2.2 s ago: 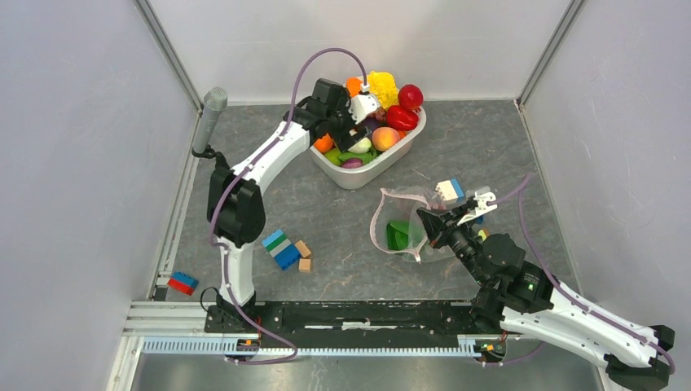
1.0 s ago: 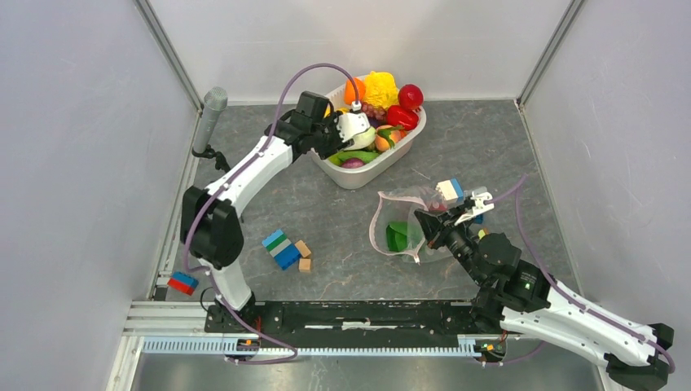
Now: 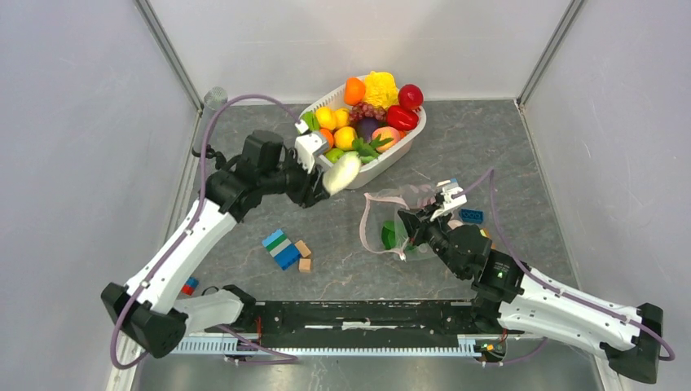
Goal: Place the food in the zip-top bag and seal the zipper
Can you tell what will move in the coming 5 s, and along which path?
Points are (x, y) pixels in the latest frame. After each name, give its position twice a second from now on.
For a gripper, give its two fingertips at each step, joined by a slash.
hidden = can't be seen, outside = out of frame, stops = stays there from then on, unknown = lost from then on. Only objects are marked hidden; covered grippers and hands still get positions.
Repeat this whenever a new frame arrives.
clear zip-top bag: (404, 223) (403, 221) (402, 222) (399, 225) (396, 227) (395, 228) (407, 219) (411, 212) (410, 221) (411, 246) (400, 282)
white radish with green leaves: (347, 167) (344, 215) (347, 236) (358, 230) (367, 227) (379, 224) (395, 214) (406, 208) (399, 213) (395, 233) (382, 261)
robot's left gripper: (320, 185)/(330, 195) (313, 236)/(322, 246) (310, 252)/(319, 261) (323, 245)/(333, 254) (334, 238)/(344, 247) (355, 233)/(366, 242) (354, 213)/(374, 233) (339, 198)/(364, 217) (338, 199)/(364, 216) (331, 163)/(358, 175) (333, 172)/(359, 183)
robot's right gripper: (400, 209)/(400, 209) (397, 208)/(397, 208) (396, 208)/(396, 208) (386, 216)/(386, 216) (375, 224)/(375, 224) (378, 225)/(378, 225) (397, 212)/(397, 212) (419, 179)/(419, 179) (432, 180)/(433, 180) (443, 173)/(444, 173) (382, 250)/(395, 234)

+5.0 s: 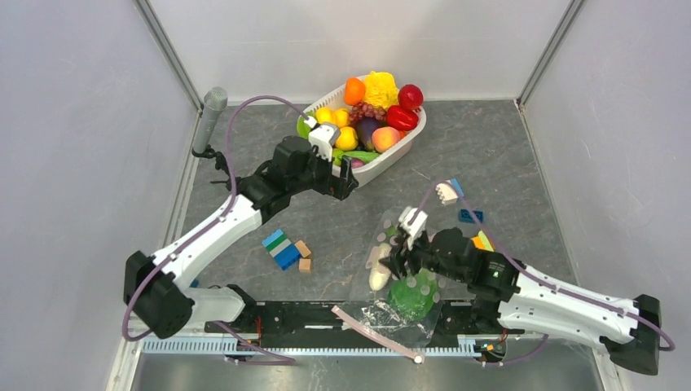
clear zip-top bag: (399, 285) (404, 282) (404, 280) (404, 279) (404, 279) (403, 278) (401, 266) (407, 247) (450, 224) (451, 214) (444, 181)
white radish with green leaves: (381, 264) (383, 261) (382, 262) (382, 262) (382, 262) (382, 262) (386, 259) (390, 243) (428, 219) (435, 208) (429, 179)
robot's left gripper: (332, 171)/(357, 183) (322, 175)/(349, 186) (319, 178)/(345, 190) (317, 181)/(343, 192) (317, 182)/(343, 193) (316, 184)/(343, 195) (316, 184)/(343, 195) (317, 171)/(344, 183) (326, 170)/(351, 184) (333, 168)/(358, 183) (331, 166)/(356, 181)
robot's right gripper: (379, 260)/(392, 241) (363, 332)/(366, 297) (366, 331)/(371, 299) (370, 334)/(375, 303) (370, 336)/(377, 305) (383, 310)/(386, 303) (385, 273)/(385, 273) (429, 219)/(429, 219) (475, 187)/(475, 187) (465, 182)/(465, 182) (464, 150)/(464, 150)

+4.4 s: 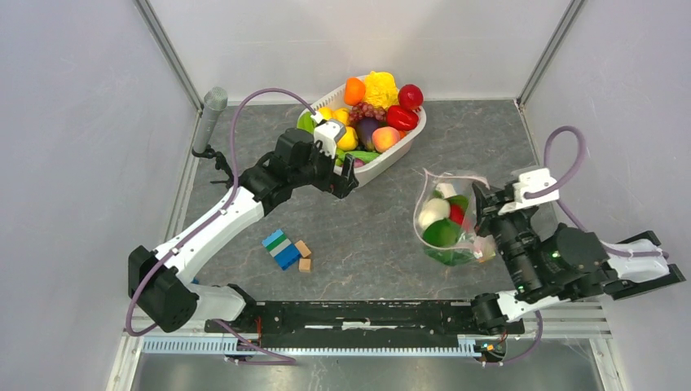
white basket of toy produce: (362, 132) (362, 132) (362, 132) (362, 132) (361, 134) (354, 147) (350, 161) stops
clear zip-top bag: (451, 218) (445, 185) (467, 172) (443, 208) (444, 220) (442, 221) (441, 225) (441, 229) stops
white radish with green leaves: (435, 212) (430, 182) (465, 175) (435, 210) (437, 220) (434, 222) (432, 226) stops
red pomegranate: (410, 96) (410, 96) (410, 96) (410, 96) (409, 99) (403, 114) (399, 126) (399, 129) stops
peach: (385, 138) (385, 138) (385, 138) (385, 138) (385, 141) (379, 158) (375, 171) stops
green starfruit: (308, 125) (308, 125) (308, 125) (308, 125) (306, 128) (298, 147) hidden hidden hidden hidden hidden
robot's left gripper: (333, 169)/(358, 183) (332, 167)/(357, 181) (332, 167)/(357, 181) (336, 167)/(360, 183) (351, 166)/(371, 184) (346, 190)/(364, 209) (337, 196)/(359, 215) (385, 129)/(406, 151) (396, 114)/(414, 134) (393, 125)/(410, 142) (394, 130)/(408, 143)
robot's right gripper: (473, 180)/(473, 180) (454, 165)/(454, 165) (502, 138)/(502, 138) (460, 178)/(460, 178) (447, 189)/(447, 189) (439, 194)/(439, 194) (432, 200)/(432, 200) (430, 205)/(430, 205) (429, 207)/(429, 207) stops

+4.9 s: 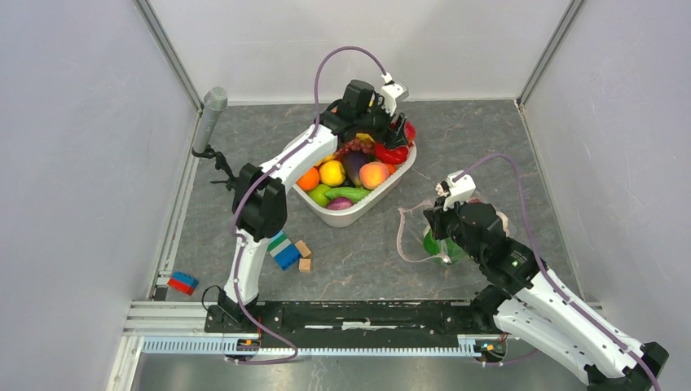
clear zip-top bag: (439, 231) (439, 231) (431, 225) (417, 226) (412, 229) (416, 229) (420, 224) (430, 234) (430, 235) (430, 228) (430, 217)
white radish with green leaves: (431, 231) (430, 231) (423, 224) (404, 222) (392, 224) hidden hidden hidden hidden hidden (432, 205)
red pomegranate: (403, 132) (393, 141) (380, 164) (370, 191) (373, 210) (393, 225) (399, 215) (394, 221) (390, 228) (403, 223) (416, 218)
robot's left gripper: (394, 130)/(408, 143) (386, 138)/(401, 151) (367, 153)/(381, 171) (366, 190)/(378, 213) (367, 207)/(378, 232) (381, 218)/(396, 242) (381, 204)/(400, 227) (386, 209)/(404, 229) (382, 219)/(398, 238) (399, 215)/(415, 235) (391, 195)/(411, 220)
robot's right gripper: (425, 210)/(425, 210) (424, 211)/(424, 211) (423, 204)/(423, 204) (409, 194)/(409, 194) (399, 201)/(399, 201) (399, 203)/(399, 203) (428, 205)/(428, 205) (419, 208)/(419, 208) (400, 214)/(400, 214) (404, 208)/(404, 208) (425, 193)/(425, 193)

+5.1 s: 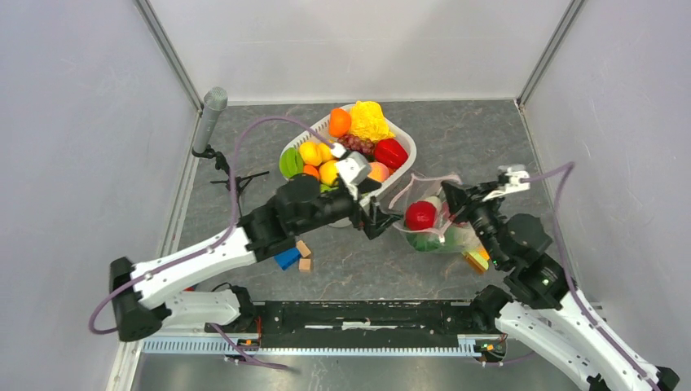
clear zip-top bag: (430, 214) (427, 209) (425, 214) (429, 224) (426, 227) (423, 229) (418, 230) (413, 231) (416, 229) (428, 222) (439, 217)
white radish with green leaves: (432, 205) (415, 203) (406, 210) (407, 221) (404, 225) (401, 226) (399, 228) hidden hidden hidden hidden
red pomegranate: (420, 216) (433, 207) (433, 210) (430, 214) (425, 217) (423, 219) (418, 220) (413, 219) (415, 217) (429, 210) (451, 205)
peach: (374, 175) (374, 175) (375, 173) (377, 170) (377, 166) (373, 166) (361, 173) (371, 207) (398, 230) (412, 230) (433, 222)
robot's left gripper: (383, 186)/(403, 213) (351, 182)/(376, 204) (352, 163)/(377, 178) (363, 170)/(387, 183) (363, 164)/(388, 175) (367, 165)/(388, 175) (346, 161)/(368, 173) (366, 199)/(380, 222) (388, 212)/(406, 233) (379, 196)/(403, 221) (342, 182)/(370, 200)
robot's right gripper: (445, 180)/(445, 180) (443, 174)/(443, 174) (442, 180)/(442, 180) (443, 186)/(443, 186) (430, 192)/(430, 192) (426, 193)/(426, 193) (421, 196)/(421, 196) (411, 197)/(411, 197) (410, 198)/(410, 198) (421, 192)/(421, 192) (448, 171)/(448, 171)

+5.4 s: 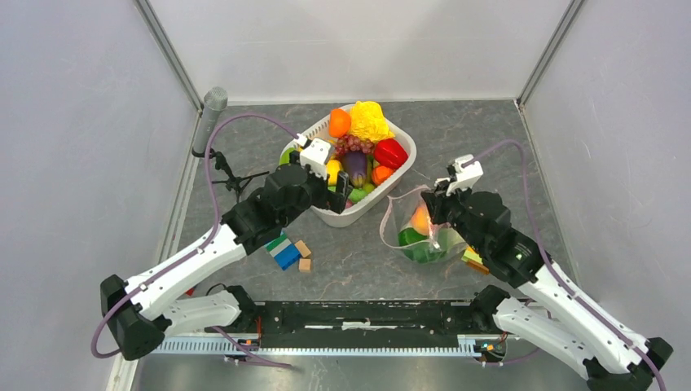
green starfruit: (292, 163) hidden hidden hidden hidden hidden (378, 219) (394, 230) (400, 229) (408, 231) (407, 231)
robot's left gripper: (321, 173)/(351, 187) (313, 157)/(343, 167) (282, 151)/(314, 157) (270, 155)/(301, 160) (282, 159)/(301, 163) (281, 156)/(301, 158) (353, 191)/(365, 203) (384, 219)/(396, 232) (385, 202)/(408, 223) (345, 169)/(374, 187) (333, 139)/(360, 151)
robot's right gripper: (424, 191)/(424, 191) (422, 190)/(422, 190) (417, 194)/(418, 194) (415, 196)/(415, 195) (414, 195)/(415, 195) (412, 196)/(412, 196) (409, 197)/(409, 197) (407, 196)/(408, 196) (410, 195)/(410, 194) (431, 186)/(432, 185) (428, 188)/(429, 187)

